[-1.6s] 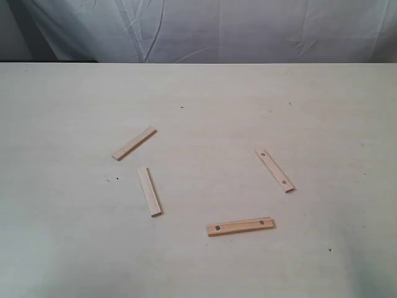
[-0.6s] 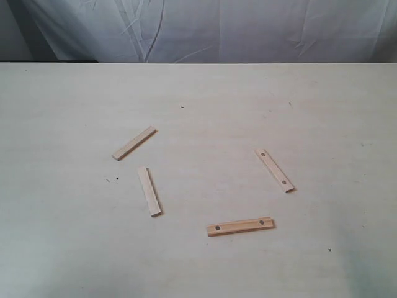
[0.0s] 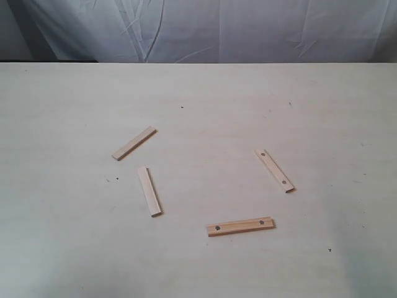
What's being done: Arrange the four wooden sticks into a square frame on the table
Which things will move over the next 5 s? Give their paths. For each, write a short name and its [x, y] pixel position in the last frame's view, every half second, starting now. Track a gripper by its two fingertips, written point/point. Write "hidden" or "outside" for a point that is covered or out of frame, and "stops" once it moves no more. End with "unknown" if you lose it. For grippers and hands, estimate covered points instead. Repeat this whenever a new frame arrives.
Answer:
pale wooden stick with two dots: [275, 171] [275, 171] [275, 171] [275, 171] [275, 171] [275, 171] [241, 159] [184, 139] [166, 141] stops
robot's right gripper: outside outside [394, 110]/[394, 110] [309, 142]/[309, 142] [265, 167]/[285, 160] [264, 175]/[284, 168] [264, 155]/[274, 151] [178, 138]/[185, 131] [160, 147]/[166, 140] [161, 142]/[168, 136] [158, 143]/[171, 133]

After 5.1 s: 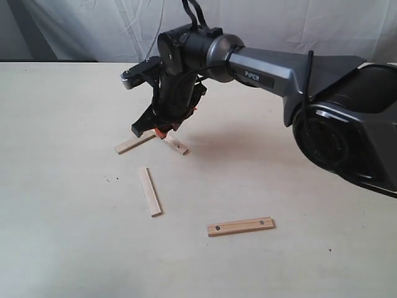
plain wooden stick: [150, 192] [150, 192] [149, 192] [148, 191] [147, 191] [142, 179] [137, 165] [136, 159] stops
robot's right gripper: [158, 138]/[172, 129] [145, 151]/[162, 143] [118, 182]/[148, 165] [130, 202]/[157, 186] [138, 204]/[154, 195] [137, 157]/[147, 152] [130, 160]/[140, 154] [129, 165]/[144, 157] [138, 152]/[141, 151] [191, 148]/[191, 148] [336, 150]/[336, 150]

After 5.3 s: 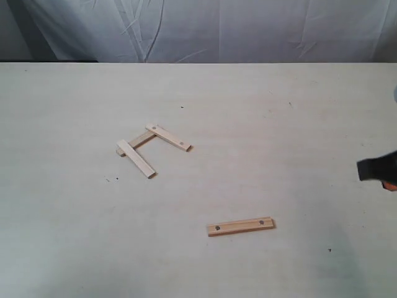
darker wooden stick with two dots: [241, 227] [241, 227] [241, 227] [241, 227] [241, 227] [241, 227] [241, 227] [241, 227] [239, 228] [202, 178] [167, 139]
robot's left gripper: outside outside outside outside [99, 119]/[99, 119] [238, 204]/[238, 205] [239, 212]/[248, 236] [238, 217]/[246, 240] [238, 221]/[243, 234] [204, 156]/[210, 166] [164, 130]/[172, 137]
robot's right gripper: [388, 183]/[388, 183] outside outside outside outside stops

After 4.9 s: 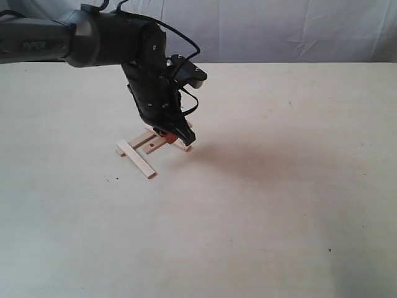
darker wooden stick with two dots: [167, 137] [166, 148] [164, 155] stops
robot's left gripper: [164, 132]/[171, 140] [162, 134]/[169, 142] [159, 149]/[166, 157] [156, 147]/[168, 159] [160, 108]/[160, 108] [83, 102]/[83, 103] [60, 99]/[60, 99] [60, 99]/[60, 99] [60, 99]/[60, 99] [60, 99]/[60, 99] [51, 96]/[51, 96]

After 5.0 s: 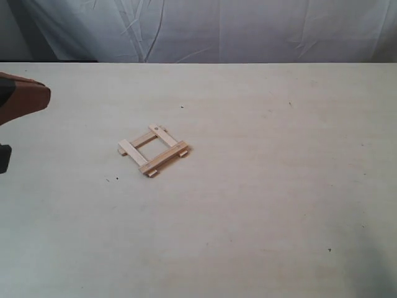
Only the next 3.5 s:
robot's left gripper: [51, 96]/[51, 96] outside outside [1, 207]/[1, 207] outside outside outside outside

